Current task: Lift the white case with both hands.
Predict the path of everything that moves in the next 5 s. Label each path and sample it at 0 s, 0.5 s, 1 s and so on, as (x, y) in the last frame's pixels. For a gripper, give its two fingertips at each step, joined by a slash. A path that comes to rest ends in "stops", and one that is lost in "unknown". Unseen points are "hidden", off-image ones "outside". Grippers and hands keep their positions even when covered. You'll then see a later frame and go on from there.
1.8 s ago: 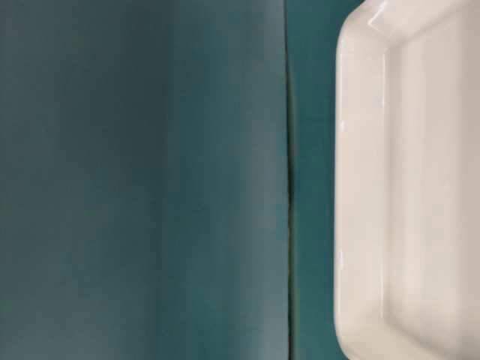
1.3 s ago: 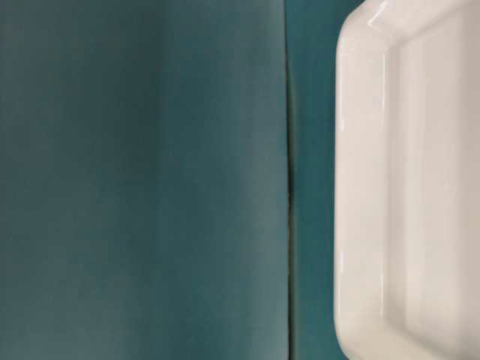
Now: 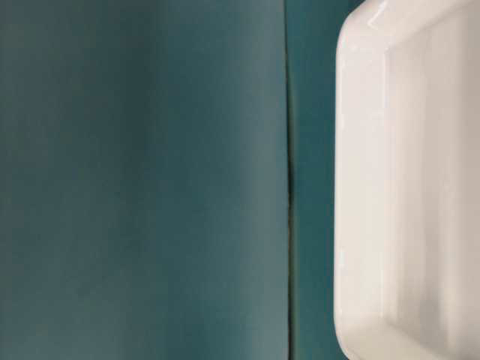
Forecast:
white rectangular case: (420, 182) (420, 182) (420, 182) (419, 183) (419, 183) (416, 182) (399, 180) (349, 181) (261, 178) (160, 172) (70, 165)
right gripper: outside outside (361, 9)/(375, 0) (376, 6)/(386, 0) (390, 4)/(396, 0) (402, 2)/(405, 0) outside outside outside outside outside

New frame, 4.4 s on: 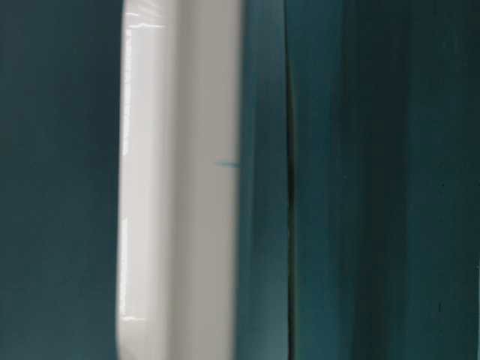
white rectangular case: (180, 174) (86, 165) (23, 165) hidden hidden hidden (84, 171) (246, 171) (355, 171) (391, 177) (408, 180)

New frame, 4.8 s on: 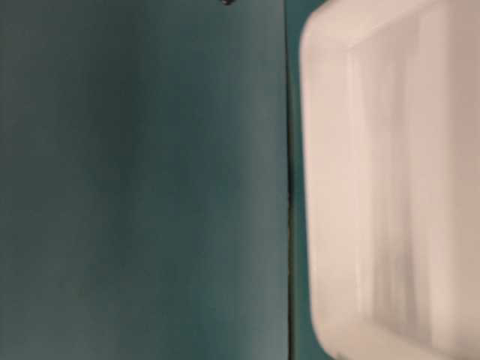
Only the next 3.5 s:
white rectangular case: (402, 179) (416, 180) (416, 179) (417, 183) stops
right gripper: outside outside outside (377, 2)/(371, 0) (301, 8)/(300, 0) (165, 4)/(170, 0) outside outside

